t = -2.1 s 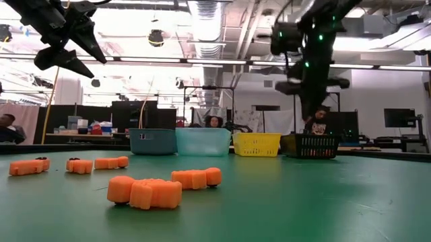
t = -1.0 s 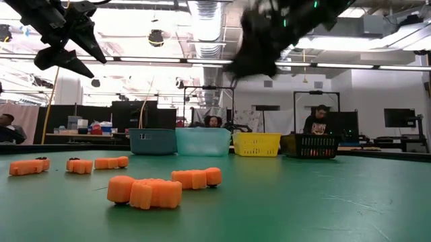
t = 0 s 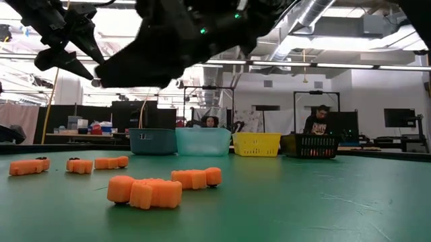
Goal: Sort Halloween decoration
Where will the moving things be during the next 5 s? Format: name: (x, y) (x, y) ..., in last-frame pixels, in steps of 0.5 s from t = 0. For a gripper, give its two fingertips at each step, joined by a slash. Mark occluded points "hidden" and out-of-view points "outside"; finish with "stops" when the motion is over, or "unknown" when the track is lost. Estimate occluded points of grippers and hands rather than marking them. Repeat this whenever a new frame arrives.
orange Halloween figure: (111, 163) (111, 163) (111, 163) (116, 158) (121, 152) (141, 129) (216, 98) (284, 97) hidden hidden hidden
robot's right gripper: (101, 70)/(105, 80) (105, 105)/(104, 108) (105, 161)/(107, 158) (118, 177)/(120, 174) (119, 171)/(119, 171) (131, 127)/(132, 127) (207, 94)/(207, 94) (286, 93)/(286, 93) (307, 119)/(308, 119) (298, 122)/(309, 121) (236, 72)/(238, 83)

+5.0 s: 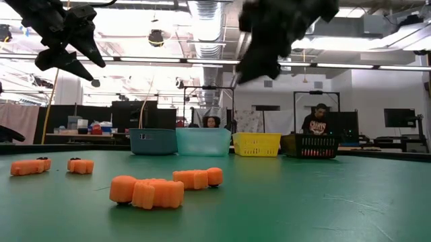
orange Halloween figure: (197, 178) (197, 178) (197, 178) (197, 178) (194, 176) (191, 174) (191, 173) (187, 167) (184, 123) (203, 75) (262, 85)
robot's right gripper: (236, 72)/(238, 83) (222, 73)/(216, 88) (209, 121)/(195, 126) (201, 172)/(185, 166) (203, 223)/(195, 214) (202, 223)/(202, 222) (190, 204)/(190, 204) (181, 171)/(181, 171) (176, 122)/(177, 123) (196, 75)/(196, 75) (257, 87)/(257, 87)

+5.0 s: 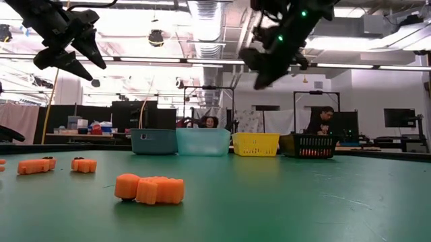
orange Halloween figure: (262, 85) (295, 108) (297, 124) (302, 128) hidden hidden hidden hidden hidden hidden hidden
robot's left gripper: (92, 79)/(105, 69) (92, 79)/(105, 69) (92, 79)/(104, 69) (93, 79)/(104, 69) (93, 79)/(104, 69) (93, 78)/(104, 69) (93, 78)/(104, 69) (94, 78)/(102, 66) (94, 77)/(99, 64) stops
robot's right gripper: (257, 87)/(257, 87) (296, 108)/(297, 107) (291, 125)/(291, 125) (298, 125)/(301, 126) (278, 118)/(287, 121) (238, 62)/(243, 71) (246, 36)/(251, 50) (184, 29)/(194, 43) (89, 55)/(112, 68) (85, 100)/(112, 110) (82, 119)/(110, 127)

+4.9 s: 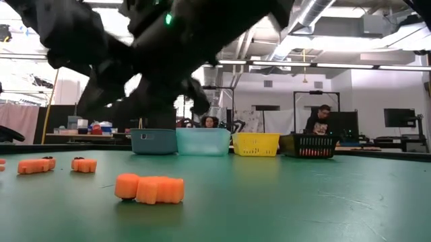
orange Halloween figure: (84, 165) (84, 165) (92, 165) (93, 165) (105, 132) (121, 91) (144, 59) (200, 60) (249, 58) (282, 69) (296, 101)
robot's left gripper: (94, 76)/(98, 64) (95, 76)/(97, 64) (94, 76)/(97, 64) (94, 76)/(97, 64) (95, 76)/(97, 64) (95, 76)/(97, 64) (95, 76)/(100, 64) (104, 70)/(110, 58) (104, 70)/(112, 58) (108, 67)/(117, 54) (107, 67)/(117, 55)
robot's right gripper: (87, 110)/(114, 117) (72, 149)/(102, 155) (84, 181)/(109, 183) (92, 184)/(96, 184) (72, 128)/(76, 129) (96, 78)/(98, 79) (140, 60)/(141, 60) (192, 63)/(192, 63) (248, 60)/(248, 60) (279, 64)/(279, 64) (297, 105)/(297, 105)

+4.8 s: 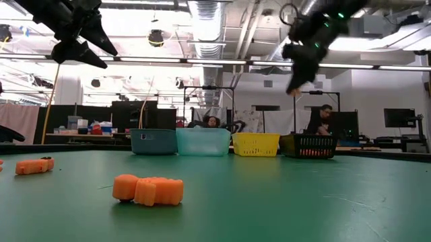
orange Halloween figure: (294, 92) (301, 115) (306, 132) hidden hidden hidden hidden hidden hidden hidden hidden
orange Halloween figure: (147, 190) (147, 190) (147, 190) (147, 190) (147, 190) (147, 190) (147, 190) (148, 190) (152, 189) (151, 186) (158, 174)
robot's right gripper: (287, 91)/(287, 91) (301, 120)/(301, 120) (300, 126)/(303, 126) (270, 88)/(272, 94) (252, 58)/(254, 67) (163, 57)/(173, 72) (125, 96)/(147, 112) (143, 121)/(164, 134) (142, 184)/(166, 186) (170, 210)/(179, 209) (166, 183)/(167, 183)

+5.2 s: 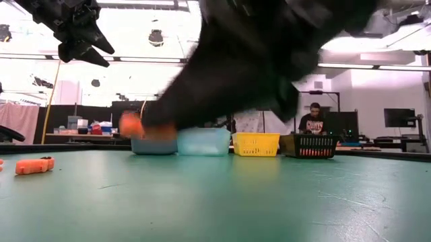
orange Halloween figure: (147, 128) (168, 52) (222, 73) (271, 93) (292, 121) hidden hidden hidden hidden hidden hidden
robot's right gripper: (157, 127)/(158, 127) (171, 51)/(171, 51) (218, 69)/(218, 69) (275, 90)/(275, 90) (291, 117)/(291, 117) (292, 132)/(295, 132) (291, 130)/(300, 131) (231, 43)/(237, 53) (164, 40)/(172, 54) (78, 60)/(95, 72) (29, 102)/(57, 111)

